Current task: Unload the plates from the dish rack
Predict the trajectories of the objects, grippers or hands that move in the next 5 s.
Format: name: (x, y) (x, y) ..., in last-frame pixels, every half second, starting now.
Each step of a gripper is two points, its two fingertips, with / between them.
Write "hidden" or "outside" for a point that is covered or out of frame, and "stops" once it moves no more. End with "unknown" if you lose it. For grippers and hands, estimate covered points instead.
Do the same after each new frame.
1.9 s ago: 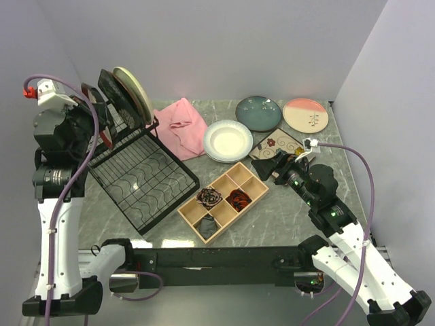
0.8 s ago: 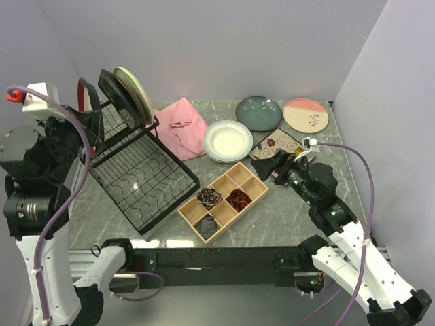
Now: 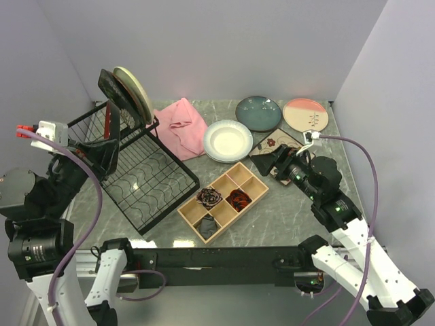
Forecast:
red-rimmed cream plate: (111, 137) (117, 124) (123, 111) (126, 97) (147, 90) (189, 101) (211, 124) (233, 146) (237, 153) (237, 155) (278, 150)
robot's left gripper: (115, 138)/(115, 138) (116, 123)/(116, 123) (117, 105)/(117, 105) (121, 96)/(121, 96) (126, 80)/(126, 80) (204, 103)/(204, 103) (243, 156)/(243, 156) (255, 160)/(255, 160) (258, 171)/(258, 171) (253, 163)/(266, 184) (259, 173)/(275, 197)
robot's right gripper: (252, 156)/(269, 158) (252, 156)/(269, 158) (250, 150)/(268, 152) (246, 144)/(264, 146) (245, 141)/(262, 144) (245, 132)/(261, 136) (259, 123)/(270, 133) (256, 141)/(268, 151) (255, 155)/(256, 156) (254, 160)/(256, 162) (286, 151)/(287, 154)

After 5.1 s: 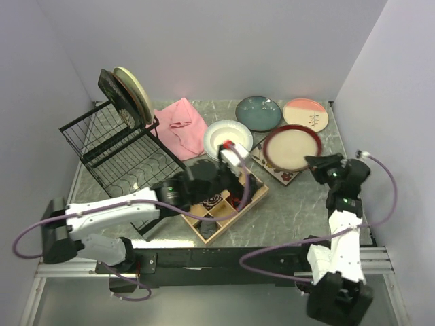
red-rimmed cream plate: (292, 149) (338, 178) (338, 179) (336, 182) stops
robot's left gripper: (245, 165)/(264, 185) (221, 163)/(242, 178) (220, 162)/(242, 176) (215, 160)/(237, 173) (207, 157)/(230, 168) (166, 115)/(193, 115) (116, 100)/(132, 92) (122, 104)/(129, 99) (125, 104)/(131, 99) stops
robot's right gripper: (307, 156)/(308, 160) (346, 188)/(347, 192) (346, 189)/(346, 193) (344, 194)/(344, 208) (355, 185)/(356, 208) (296, 134)/(314, 147) (273, 154)/(293, 160) stops

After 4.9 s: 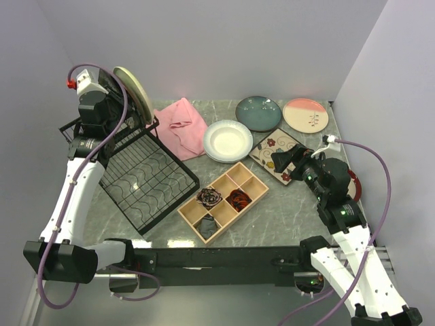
black square floral plate: (118, 100) (114, 101) (114, 101) (114, 100) (108, 101) (108, 102) (114, 101) (143, 116) (190, 145) (226, 167) (235, 171)
robot's left gripper: (127, 101)/(130, 99) (124, 100)/(125, 100) (125, 102)/(125, 101) (125, 102)/(126, 102) (114, 99)/(114, 98) (116, 100)/(116, 100) (131, 105)/(132, 105) (158, 106)/(159, 106) (220, 145)/(220, 146) (241, 190)/(241, 190) (249, 193)/(250, 194)
robot's right gripper: (273, 154)/(292, 159) (273, 154)/(293, 158) (274, 154)/(293, 158) (274, 154)/(293, 158) (274, 153)/(293, 158) (274, 153)/(293, 158) (273, 153)/(293, 158) (273, 154)/(292, 159) (271, 144)/(287, 153) (264, 146)/(273, 154) (256, 164)/(263, 169)

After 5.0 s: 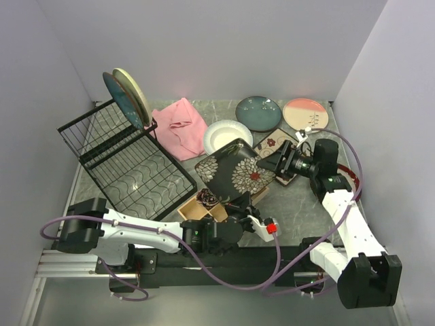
black square floral plate: (235, 171) (237, 173) (238, 175) (243, 172) (249, 167) (248, 166) (249, 163) (249, 162) (246, 173) (248, 181) (266, 193)
robot's left gripper: (249, 193)/(249, 194) (249, 195)/(250, 200) (245, 191)/(251, 203) (248, 181)/(261, 199) (214, 159)/(234, 164) (209, 166)/(226, 164) (215, 169)/(228, 166) (221, 171)/(226, 170) (222, 171)/(222, 171) (221, 179)/(221, 179) (242, 186)/(242, 186)
robot's right gripper: (256, 163)/(264, 168) (255, 170)/(258, 173) (256, 168)/(257, 171) (259, 164)/(259, 166) (270, 154)/(269, 157) (270, 153)/(269, 155) (271, 150)/(271, 152) (271, 150)/(271, 152) (269, 159)/(270, 162) (280, 146)/(288, 157) (306, 128)/(319, 138)

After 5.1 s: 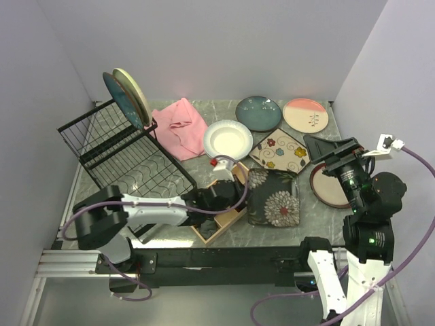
black square floral plate: (273, 198) (296, 214) (298, 217) (298, 219) stops
robot's left gripper: (251, 191)/(251, 191) (276, 208)/(276, 208) (275, 211)/(278, 211) (275, 213)/(284, 213) (266, 216)/(286, 215) (262, 206)/(283, 208) (203, 139)/(221, 135) (122, 106)/(137, 95) (125, 102)/(134, 96) (129, 101)/(135, 97) (131, 99)/(134, 98)
robot's right gripper: (306, 133)/(320, 143) (306, 143)/(321, 151) (303, 147)/(319, 155) (303, 148)/(318, 155) (302, 148)/(318, 156) (300, 150)/(317, 156) (293, 149)/(308, 154) (274, 143)/(288, 150) stops

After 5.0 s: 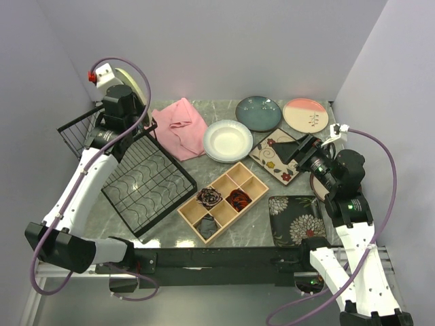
large teal round plate: (123, 101) (123, 101) (120, 96) (116, 91) (120, 80) (164, 89) (214, 124) (237, 148) (241, 152) (239, 150) (240, 140)
robot's left gripper: (131, 99)/(134, 98) (133, 98)/(133, 98) (129, 94)/(130, 94) (117, 93)/(117, 93) (138, 88)/(138, 88) (165, 89)/(166, 89) (231, 155)/(231, 155) (246, 175)/(246, 175) (245, 176)/(245, 176) (243, 170)/(245, 178) (242, 166)/(250, 183)
robot's right gripper: (273, 144)/(288, 149) (274, 143)/(289, 148) (275, 143)/(289, 148) (274, 142)/(289, 147) (274, 142)/(289, 148) (271, 142)/(286, 148) (268, 133)/(281, 140) (259, 139)/(272, 144) (264, 148)/(264, 148) (260, 151)/(261, 151) (258, 143)/(258, 143)

